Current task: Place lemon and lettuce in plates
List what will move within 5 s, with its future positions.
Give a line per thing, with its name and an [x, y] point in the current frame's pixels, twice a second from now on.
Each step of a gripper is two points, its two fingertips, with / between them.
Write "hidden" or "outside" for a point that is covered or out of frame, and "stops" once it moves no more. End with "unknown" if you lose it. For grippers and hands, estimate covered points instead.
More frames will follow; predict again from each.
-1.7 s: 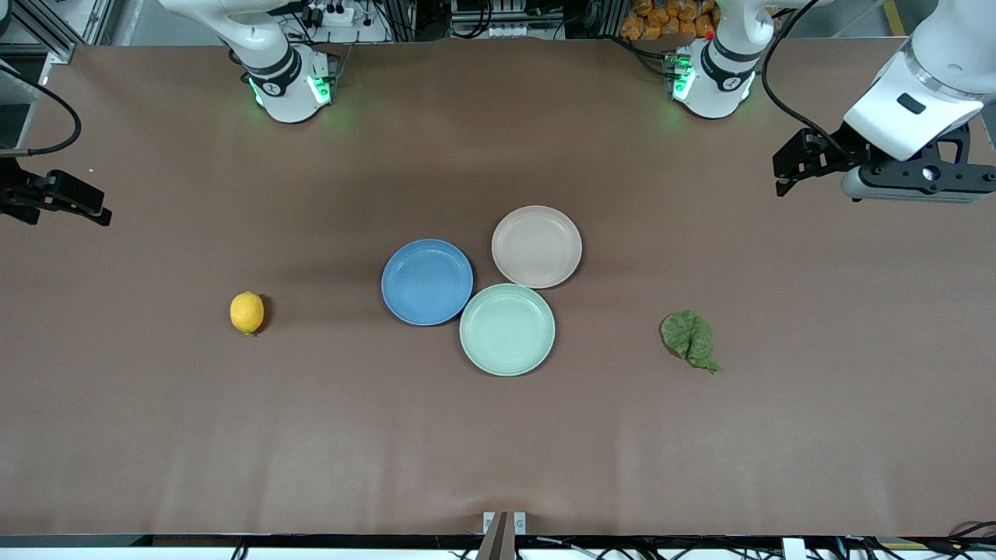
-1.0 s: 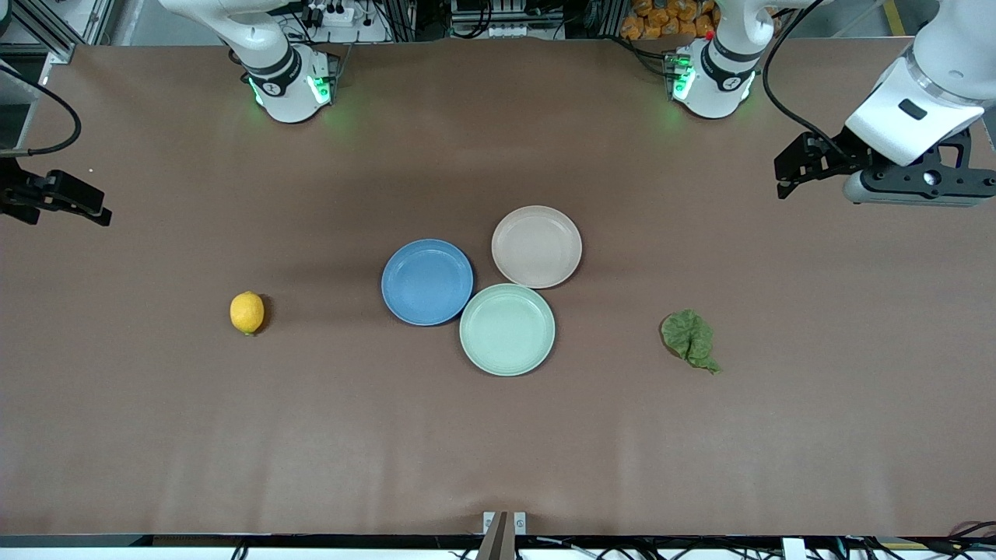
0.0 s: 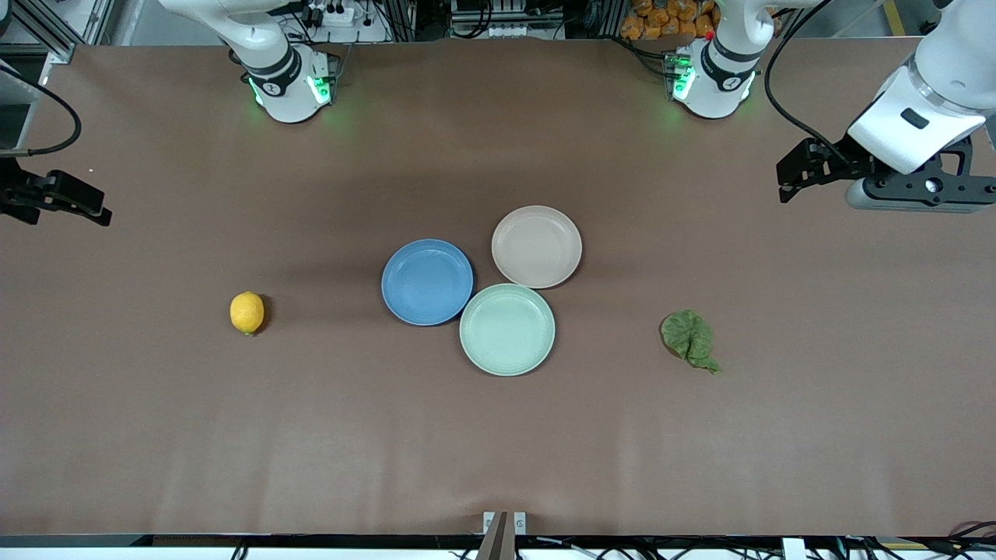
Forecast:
robot's left gripper: [784, 199]/[851, 202] [783, 200]/[850, 203] [783, 200]/[850, 203] [784, 200]/[851, 203] [784, 201]/[851, 204] [782, 204]/[849, 207] [774, 213]/[838, 216] [743, 254]/[801, 257] [721, 299]/[773, 302] [702, 334]/[749, 333] [682, 347]/[727, 345]

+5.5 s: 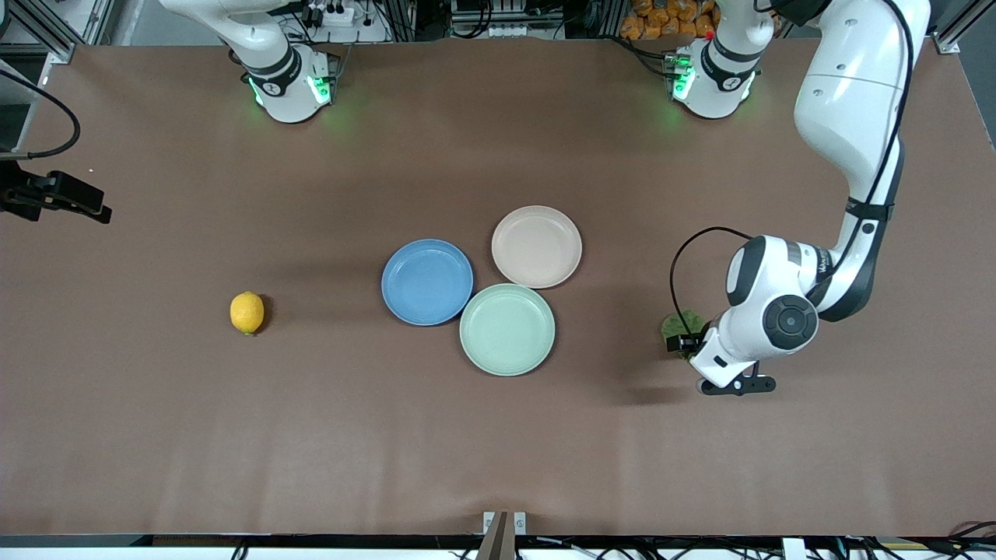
green lettuce leaf: [689, 339] [689, 339] [689, 339] [692, 339] [692, 339] [672, 327] [634, 300] [587, 267] hidden hidden hidden
robot's left gripper: [676, 347]/[719, 344] [670, 347]/[711, 344] [668, 347]/[709, 344] [677, 349]/[697, 348] [687, 350]/[689, 350] [676, 342]/[677, 342] [630, 312]/[631, 312] [584, 280]/[586, 279] [550, 251]/[552, 251] [540, 241]/[541, 241] [531, 239]/[542, 235]
robot's right gripper: [42, 215]/[107, 217] [47, 217]/[111, 219] [84, 255]/[143, 255] [124, 294]/[177, 289] [156, 313]/[204, 309] [183, 325]/[227, 320] [203, 319]/[244, 316] [219, 313]/[258, 310] [229, 315]/[267, 312] [237, 317]/[263, 315] [243, 315]/[267, 313]

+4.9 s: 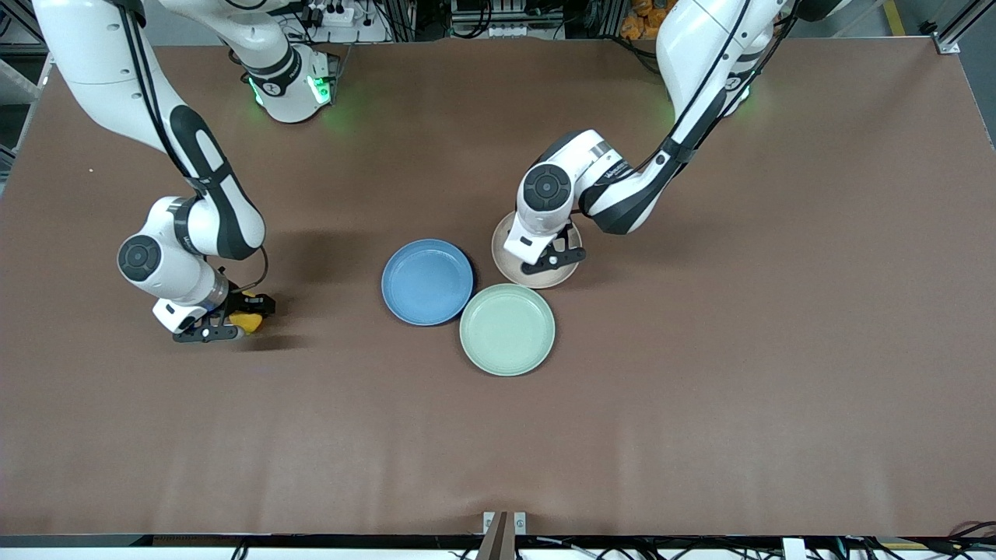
yellow lemon: [246, 313] [254, 319] [302, 320] [365, 305] [409, 288] [425, 286] stops
robot's left gripper: [535, 238]/[540, 237] [524, 246]/[554, 236] [554, 279]/[592, 265] [595, 298]/[635, 286] [649, 308]/[693, 298] [678, 314]/[723, 300] [668, 307]/[715, 291] [686, 291]/[738, 286] [711, 263]/[767, 264] [738, 230]/[798, 231] [752, 218]/[814, 219]
robot's right gripper: [242, 316]/[265, 314] [249, 320]/[272, 318] [298, 321]/[322, 320] [357, 304]/[382, 302] [398, 285]/[423, 283] [413, 288]/[437, 286] [415, 290]/[439, 289] [408, 291]/[444, 289] [402, 300]/[440, 301] [369, 310]/[413, 314] [294, 323]/[340, 321]

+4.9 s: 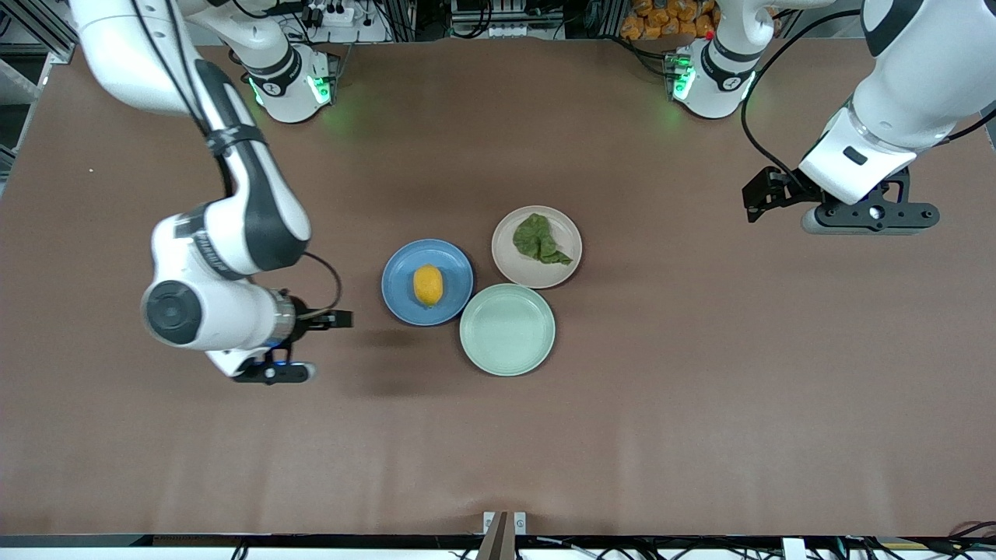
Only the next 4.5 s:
robot's left gripper: [752, 218]/[814, 219] [758, 206]/[821, 208] [773, 204]/[838, 206] stops
robot's right gripper: [303, 321]/[348, 321] [227, 331]/[277, 325] [159, 310]/[214, 305] [131, 263]/[189, 258] [90, 217]/[153, 214] [59, 199]/[124, 198] [56, 206]/[120, 205] [60, 198]/[123, 197] [56, 201]/[120, 199] [53, 203]/[116, 202]

